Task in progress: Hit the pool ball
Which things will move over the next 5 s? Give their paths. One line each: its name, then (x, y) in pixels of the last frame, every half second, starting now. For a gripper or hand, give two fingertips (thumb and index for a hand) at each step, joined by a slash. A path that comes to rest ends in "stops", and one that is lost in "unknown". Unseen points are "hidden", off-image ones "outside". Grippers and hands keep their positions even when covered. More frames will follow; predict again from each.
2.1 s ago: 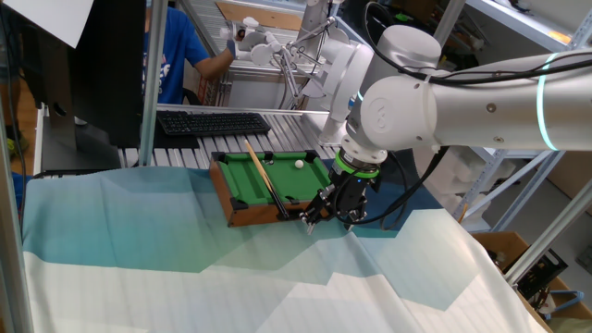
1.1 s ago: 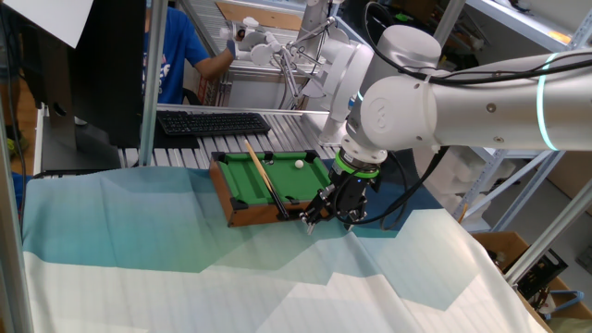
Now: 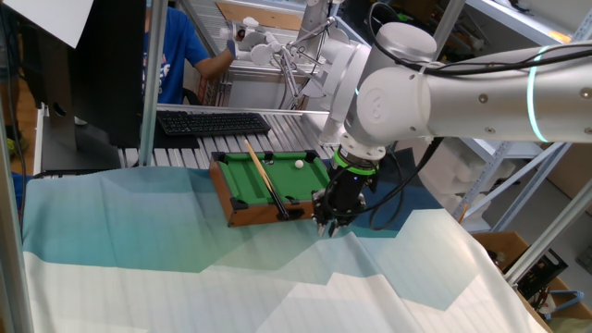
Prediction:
human hand on the right: (240, 37)/(235, 31) (239, 38)/(234, 31) (238, 37)/(234, 31) (238, 34)/(233, 28) (236, 31)/(232, 25) (233, 30)/(229, 24) (231, 30)/(227, 24) stops
gripper: (316, 234)/(332, 236) (324, 235)/(324, 235) (321, 234)/(321, 234) (319, 224)/(319, 224) (314, 215)/(314, 215) (305, 209)/(305, 209) (301, 204)/(301, 204) (293, 202)/(293, 202) stops

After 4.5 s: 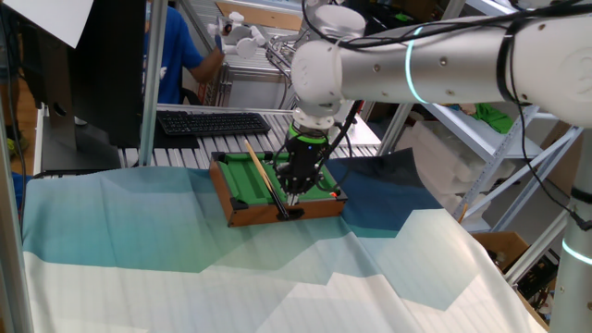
human hand on the right: (227, 31)/(223, 26) (228, 32)/(224, 27) (229, 33)/(226, 28) (230, 35)/(227, 30) (230, 36)/(226, 31) (229, 39)/(225, 33) (229, 39)/(224, 34) (229, 41)/(224, 35) stops
gripper: (289, 204)/(289, 204) (290, 205)/(290, 205) (289, 204)/(289, 204) (290, 202)/(290, 202) (289, 198)/(289, 198) (286, 203)/(286, 203) (284, 203)/(288, 203) (278, 205)/(291, 205) stops

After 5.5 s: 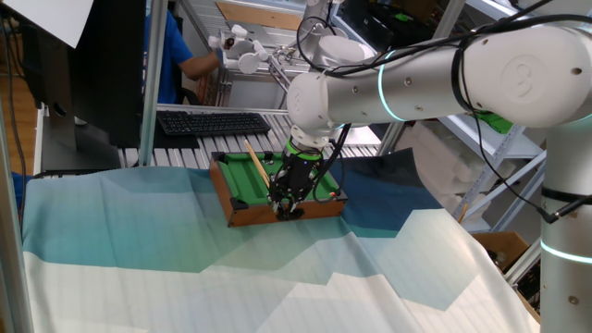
wooden pool cue with black handle: (266, 180) (268, 179) (269, 179) (273, 179) (278, 174) (282, 173) (281, 180) (278, 187) (276, 192) stops
human hand on the right: (228, 45)/(223, 40) (228, 45)/(224, 40) (228, 45)/(224, 39) (227, 40)/(224, 35) (227, 36)/(223, 30) (227, 36)/(222, 30) (223, 38)/(219, 33) (219, 41)/(215, 36) (217, 43)/(213, 37) (217, 41)/(212, 36) (217, 36)/(213, 30)
gripper: (274, 211)/(287, 210) (277, 211)/(284, 211) (278, 211)/(283, 211) (279, 206)/(285, 206) (277, 202)/(283, 203) (275, 202)/(282, 204) (271, 209)/(278, 211) (260, 217)/(267, 219) (258, 220)/(264, 223) stops

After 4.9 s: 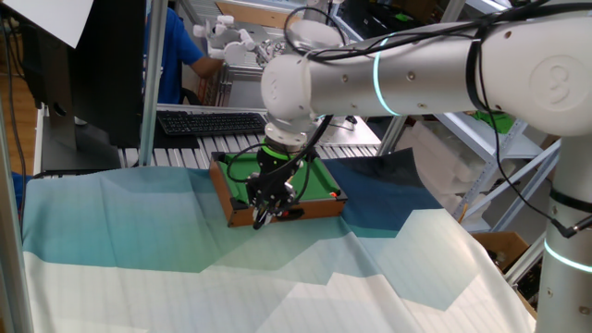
human hand on the right: (216, 36)/(211, 31) (225, 33)/(220, 28) (230, 33)/(225, 27) stops

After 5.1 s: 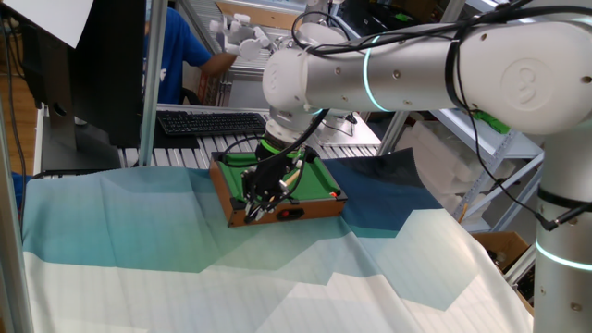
wooden pool cue with black handle: (273, 195) (269, 195) (265, 196) (262, 194) (262, 193) (260, 191) (258, 190) (256, 189) stops
gripper: (249, 215)/(255, 219) (244, 215)/(249, 218) (240, 214)/(245, 218) (232, 211)/(237, 214) (232, 208)/(236, 212) (227, 208)/(232, 212) (225, 205)/(230, 209) (225, 204)/(230, 208) (226, 205)/(230, 208) (225, 204)/(230, 208) (230, 202)/(234, 206)

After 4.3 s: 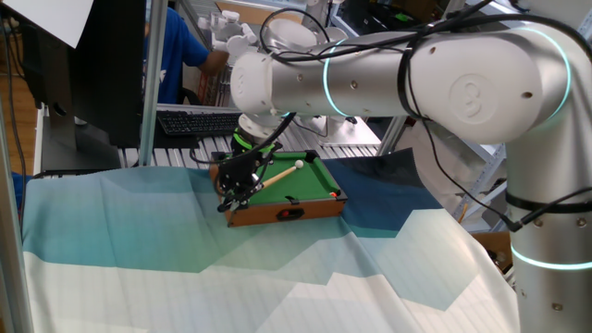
wooden pool cue with black handle: (258, 189) (259, 186) (260, 184) (260, 183) (258, 186) (254, 186) (246, 183) (244, 181) (248, 181) (253, 182) (255, 181)
human hand on the right: (221, 31)/(216, 25) (222, 29)/(217, 24) (223, 28)/(218, 23) (222, 28)/(218, 23) (221, 29)/(216, 24) (220, 30)/(216, 24) outside outside outside (232, 24)/(226, 18) (232, 23)/(228, 18)
gripper: (225, 204)/(230, 208) (226, 204)/(230, 208) (237, 201)/(242, 204) (226, 201)/(231, 205) (224, 202)/(228, 206) (225, 203)/(230, 207) (222, 203)/(228, 206) (223, 207)/(229, 209) (234, 213)/(241, 214) (249, 216)/(257, 217) (250, 214)/(257, 215)

